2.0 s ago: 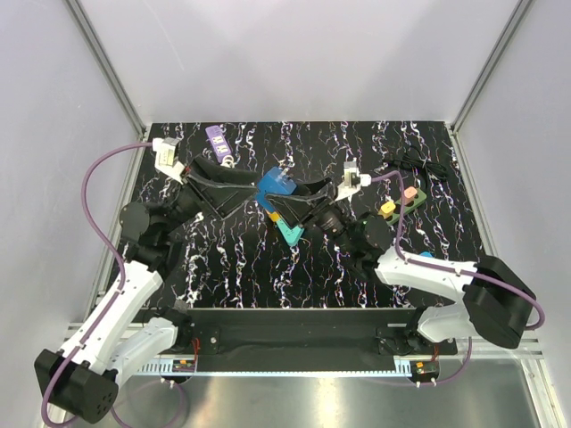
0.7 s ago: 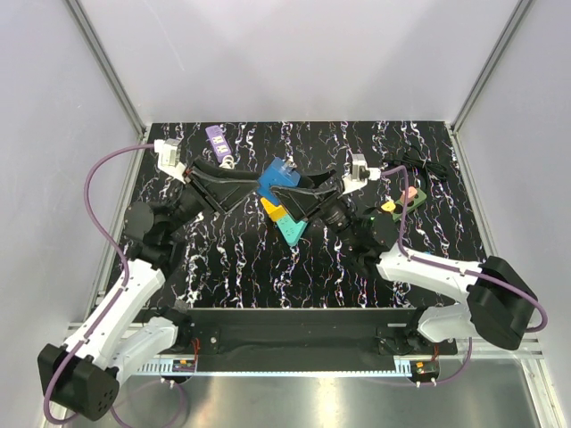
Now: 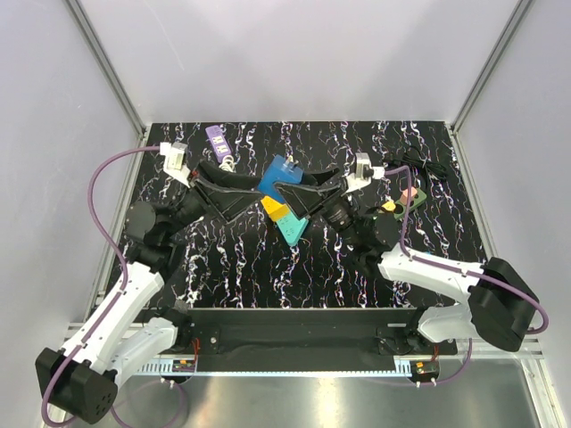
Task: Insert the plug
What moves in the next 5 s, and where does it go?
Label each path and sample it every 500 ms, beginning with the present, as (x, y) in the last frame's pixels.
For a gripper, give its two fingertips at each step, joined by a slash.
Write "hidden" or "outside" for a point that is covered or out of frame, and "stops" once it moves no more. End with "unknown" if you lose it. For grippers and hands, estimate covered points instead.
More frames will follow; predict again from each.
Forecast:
dark blue cube adapter: (280, 179) (271, 175) (277, 185) (279, 189) (281, 195) (282, 212) (279, 223) (276, 218) (275, 216) (277, 206) (276, 212)
robot's left gripper: (261, 179)/(262, 192) (263, 179)/(263, 191) (266, 186)/(266, 195) (267, 189)/(267, 198) (267, 191)/(268, 199) (269, 208)/(269, 218) (270, 216)/(270, 227) (272, 207)/(272, 215) (272, 204)/(271, 211) (268, 195)/(277, 201) (274, 204)/(287, 216)
robot's right gripper: (276, 181)/(279, 170) (267, 177)/(269, 166) (272, 186)/(272, 176) (276, 192)/(277, 182) (277, 196)/(278, 186) (286, 219)/(294, 201) (280, 228)/(283, 216) (274, 220)/(276, 211) (273, 216)/(275, 208) (289, 242)/(295, 229) (318, 220)/(336, 216)

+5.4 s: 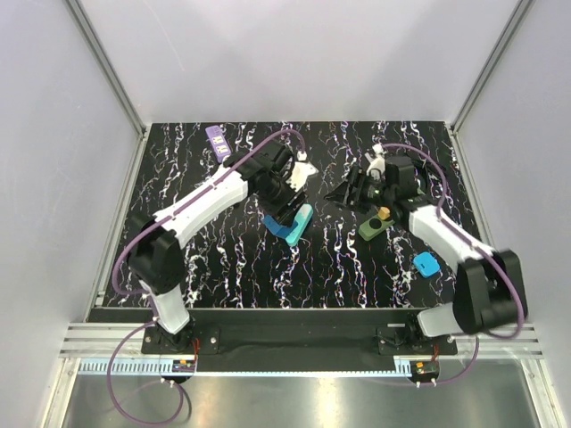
robot's right gripper: (325, 199)/(336, 204) (314, 195)/(322, 202) (309, 199)/(318, 205) (307, 204)/(316, 210) (306, 207)/(314, 213) (303, 212)/(312, 218) (301, 215)/(309, 219) stops

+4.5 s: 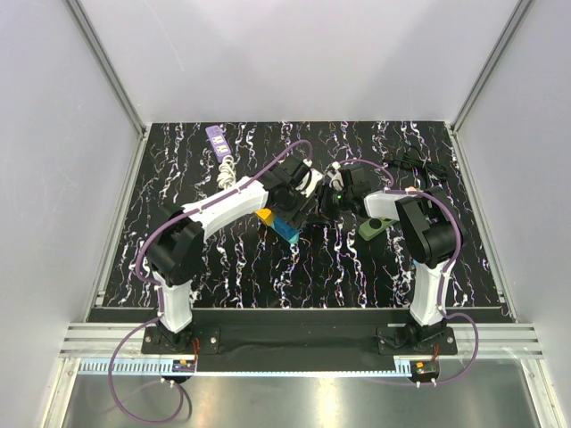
robot's left gripper: (282, 214)/(297, 226) (278, 214)/(296, 228) (276, 210)/(298, 226) (275, 206)/(297, 223) (283, 205)/(285, 206) (279, 235)/(279, 235) (290, 203)/(290, 203) (289, 209)/(289, 209) (288, 224)/(288, 224) (289, 212)/(289, 212) (283, 210)/(286, 211)
robot's right gripper: (300, 216)/(307, 220) (300, 215)/(307, 220) (300, 215)/(307, 220) (300, 215)/(308, 220) (300, 215)/(308, 220) (300, 215)/(307, 219) (300, 216)/(307, 220) (301, 208)/(311, 214) (316, 199)/(328, 205) (317, 200)/(329, 206) (322, 200)/(335, 206)

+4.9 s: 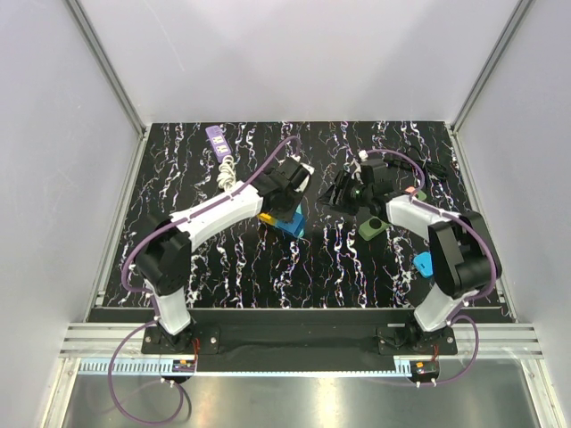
light blue flat plug: (426, 264) (426, 264) (426, 264) (427, 265) (427, 267) (428, 269) (428, 269) (427, 269) (393, 262) (354, 262) (351, 262)
robot's left gripper: (284, 217)/(286, 218) (253, 193)/(282, 208) (247, 204)/(275, 219) (245, 210)/(272, 228) (247, 213)/(273, 229) (253, 212)/(276, 223) (254, 224)/(276, 235) (251, 225)/(273, 237) (248, 223)/(271, 235) (243, 221)/(268, 232) (242, 221)/(267, 232)
robot's right gripper: (319, 201)/(331, 207) (370, 202)/(394, 217) (417, 249)/(435, 271) (421, 252)/(437, 270) (420, 251)/(432, 262) (411, 228)/(427, 242) (428, 243)/(436, 267) (434, 259)/(439, 280) (400, 251)/(411, 264) (345, 246)/(364, 255) (353, 248)/(371, 266)

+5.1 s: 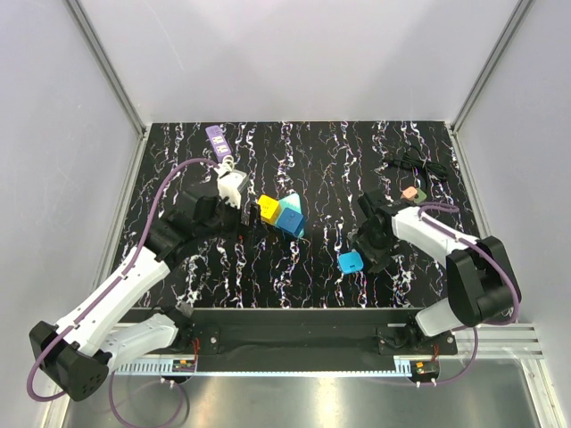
light blue flat plug: (351, 262) (351, 262) (350, 262) (346, 252) (337, 238) (328, 231) (323, 229) (316, 226) (314, 225) (313, 224) (309, 230)
robot's left gripper: (242, 221)/(267, 232) (242, 220)/(267, 232) (242, 221)/(267, 232) (257, 233)/(278, 242) (284, 234)/(302, 240) (304, 226)/(321, 232) (320, 235)/(322, 236) (311, 231)/(312, 232) (311, 231)/(312, 232) (308, 230)/(309, 230) (306, 232)/(307, 233)
robot's right gripper: (353, 251)/(370, 270) (352, 252)/(367, 272) (353, 253)/(364, 267) (347, 242)/(360, 254) (335, 225)/(349, 237) (327, 216)/(339, 228) (322, 215)/(337, 229) (315, 216)/(322, 217) (315, 229)/(316, 227) (315, 231)/(315, 231) (315, 240)/(315, 239)

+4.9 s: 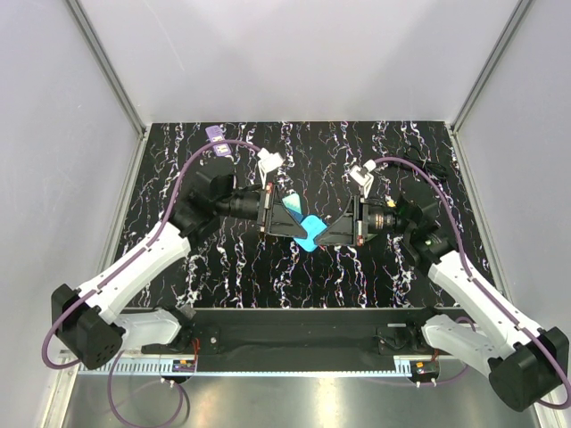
light blue flat plug: (310, 233) (301, 212) (295, 192) (291, 190) (289, 190) (286, 195) (285, 200) (284, 202) (284, 203) (253, 182) (207, 163)
robot's left gripper: (306, 232)/(307, 232) (296, 213)/(297, 213) (291, 193)/(292, 192) (289, 194)/(289, 194) (287, 190)/(291, 190) (294, 203)/(298, 203) (293, 202)/(295, 202) (291, 201)/(294, 200) (292, 201)/(293, 201) (260, 182)/(263, 180) (208, 157)/(211, 155)
robot's right gripper: (315, 240)/(315, 239) (315, 233)/(316, 231) (307, 213)/(307, 213) (297, 205)/(297, 204) (294, 204)/(294, 204) (292, 210)/(292, 210) (291, 213)/(291, 213) (290, 215)/(290, 215) (289, 216)/(289, 216) (293, 221)/(296, 219) (288, 199)/(302, 201)

